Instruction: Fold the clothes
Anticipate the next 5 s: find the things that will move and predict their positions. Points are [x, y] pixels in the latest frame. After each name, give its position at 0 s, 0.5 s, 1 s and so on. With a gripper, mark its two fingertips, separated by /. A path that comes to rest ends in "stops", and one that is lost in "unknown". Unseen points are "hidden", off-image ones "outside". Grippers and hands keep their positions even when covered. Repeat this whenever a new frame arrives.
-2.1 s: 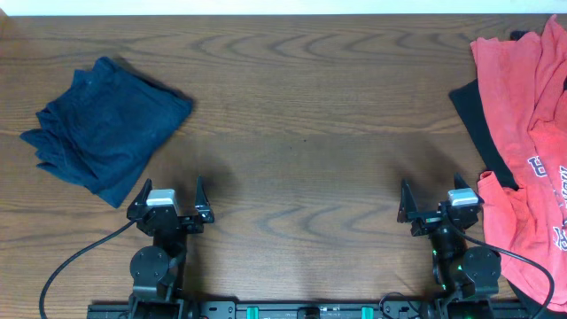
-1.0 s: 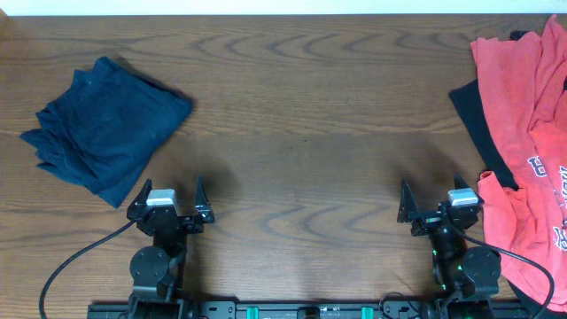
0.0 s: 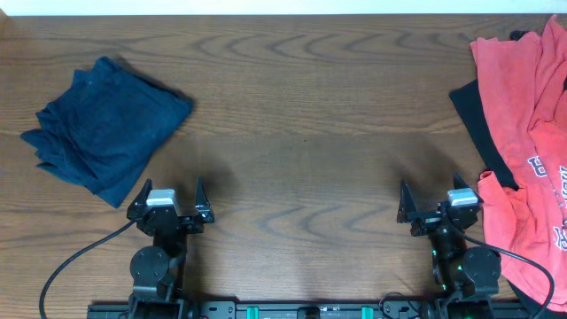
red soccer T-shirt: [532, 159] [532, 159] [532, 159] [532, 159] [532, 159] [531, 158] [522, 144] [498, 130] [465, 140] [444, 142] [445, 142]
black patterned garment: [530, 164] [530, 164] [530, 164] [530, 164] [530, 164] [530, 164] [529, 164] [523, 163] [510, 161] [501, 159] [501, 159]
robot's left gripper: [152, 182]/[199, 179] [155, 198]/[201, 194] [166, 193]/[211, 188] [171, 196]/[216, 191] [171, 195]/[216, 190] [172, 195]/[216, 190] [172, 195]/[216, 190] [172, 195]/[216, 190] [172, 195]/[216, 190] [188, 185]/[229, 178] [258, 182]/[293, 180]
robot's right gripper: [403, 181]/[451, 174] [411, 186]/[459, 185] [406, 181]/[453, 182] [468, 193]/[508, 219] [485, 218]/[508, 235] [494, 228]/[494, 228] [499, 197]/[499, 197] [392, 153]/[392, 153] [298, 157]/[298, 157] [400, 137]/[431, 140] [465, 163]/[498, 176]

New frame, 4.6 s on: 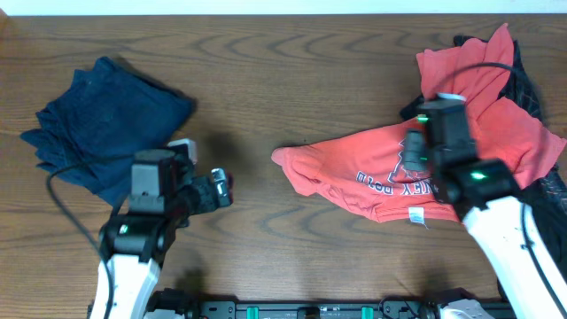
red soccer T-shirt: [444, 142] [445, 142] [410, 126] [357, 103] [346, 98] [346, 98] [345, 98] [345, 98] [337, 101] [328, 104] [328, 105]
robot's left gripper: [195, 183]/[234, 176] [268, 182]/[303, 181] [281, 139]/[282, 139] [201, 114]/[235, 98] [309, 164]/[343, 160] [296, 190]/[297, 190] [224, 166]/[247, 153] [296, 155]/[326, 147] [313, 180]/[313, 180] [252, 173]/[253, 172] [271, 190]/[296, 179]
robot's right gripper: [417, 141]/[449, 146] [466, 165]/[499, 178] [468, 172]/[502, 185] [466, 171]/[503, 186] [464, 173]/[500, 188] stops

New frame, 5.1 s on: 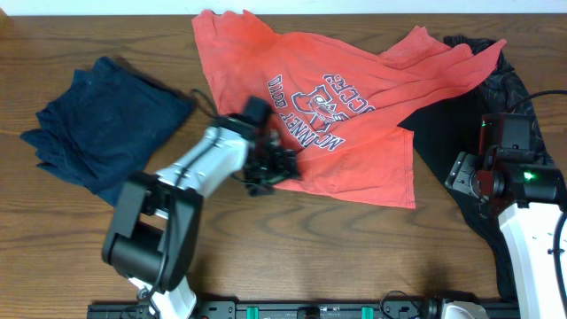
red soccer T-shirt: [328, 105] [328, 105] [328, 104] [327, 104] [311, 114] [295, 121] [284, 125] [292, 131] [295, 134] [295, 134] [298, 126]
black patterned garment: [493, 156] [493, 156] [493, 156] [493, 156] [493, 156] [493, 156] [496, 156] [517, 158] [527, 161] stops
robot's left gripper: [279, 191]/[309, 179] [340, 201]/[369, 186] [339, 180]/[350, 171] [335, 169]/[335, 169] [251, 216]/[252, 216] [179, 211]/[179, 210] [172, 212]/[173, 212] stops
robot's right gripper: [462, 173]/[502, 190] [462, 175]/[502, 192] [460, 176]/[500, 192] [457, 177]/[497, 192] [453, 178]/[493, 193] [444, 183]/[455, 186] [432, 174]/[441, 177] [527, 167]/[536, 177] [449, 170]/[465, 185] [439, 179]/[456, 189] [452, 184]/[452, 184]

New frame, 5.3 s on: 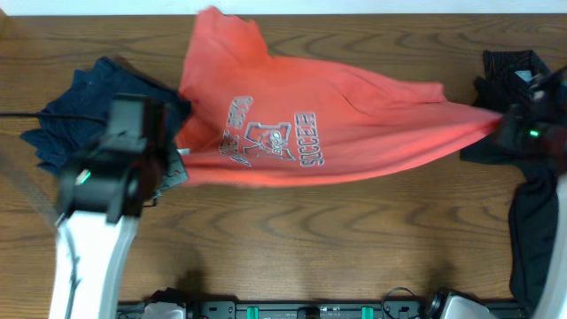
red soccer T-shirt: [300, 117] [317, 131] [334, 122] [283, 23] [305, 84] [318, 130] [313, 145] [313, 135] [313, 124] [313, 113] [313, 113]
robot's left gripper: [155, 163]/[156, 163] [120, 129]/[121, 129] [188, 33]/[189, 33] outside [171, 113]/[172, 113] [188, 223]/[189, 222] [185, 227]/[186, 227] [184, 161]/[185, 161] [187, 128]/[188, 128] [179, 114]/[192, 105] [174, 170]/[193, 158]
robot's right gripper: [507, 123]/[507, 123] [564, 107]/[564, 107] [511, 41]/[511, 41] outside [500, 116]/[500, 116] [465, 200]/[465, 200] [478, 198]/[478, 198] [485, 153]/[485, 153] [470, 131]/[470, 131] [462, 110]/[472, 115] [452, 153]/[475, 164]

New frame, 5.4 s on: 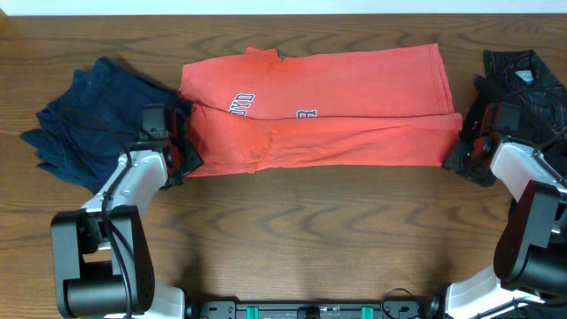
red soccer T-shirt: [313, 113] [317, 138] [321, 167] stops
robot's left gripper: [171, 172]/[192, 159] [182, 178]/[182, 177] [180, 233]/[181, 233] [155, 184]/[182, 168] [193, 112]/[221, 106] [205, 118]/[230, 113] [211, 127]/[231, 124] [219, 121]/[220, 121] [213, 110]/[214, 110] stops
robot's right gripper: [449, 161]/[470, 171] [457, 169]/[457, 169] [473, 220]/[473, 220] [469, 170]/[494, 188] [454, 156]/[478, 170] [452, 157]/[476, 171] [452, 158]/[476, 171] [453, 158]/[475, 169] [437, 138]/[458, 146] [430, 88]/[450, 93] [436, 94]/[440, 95]

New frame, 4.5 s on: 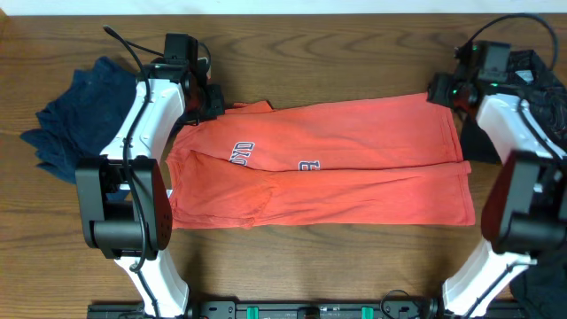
red soccer T-shirt: [321, 165] [321, 165] [320, 171] [314, 185] [313, 188] [313, 188] [314, 189] [317, 191] stops
robot's left gripper: [213, 112]/[214, 112] [213, 112]/[214, 112] [213, 129]/[213, 128] [206, 164]/[212, 163] [208, 148]/[232, 141] [228, 144]/[243, 141] [236, 154]/[237, 154] [217, 182]/[218, 182] [212, 195]/[213, 195] [213, 199]/[216, 199] [215, 181]/[242, 177]
robot's right gripper: [430, 87]/[451, 92] [435, 94]/[441, 96] [447, 108]/[447, 108] [462, 155]/[462, 155] [467, 167]/[468, 167] [467, 166]/[468, 166] [467, 166]/[468, 166] [468, 176]/[469, 176] [472, 182]/[474, 182] [468, 184]/[477, 185] [459, 185]/[473, 188]

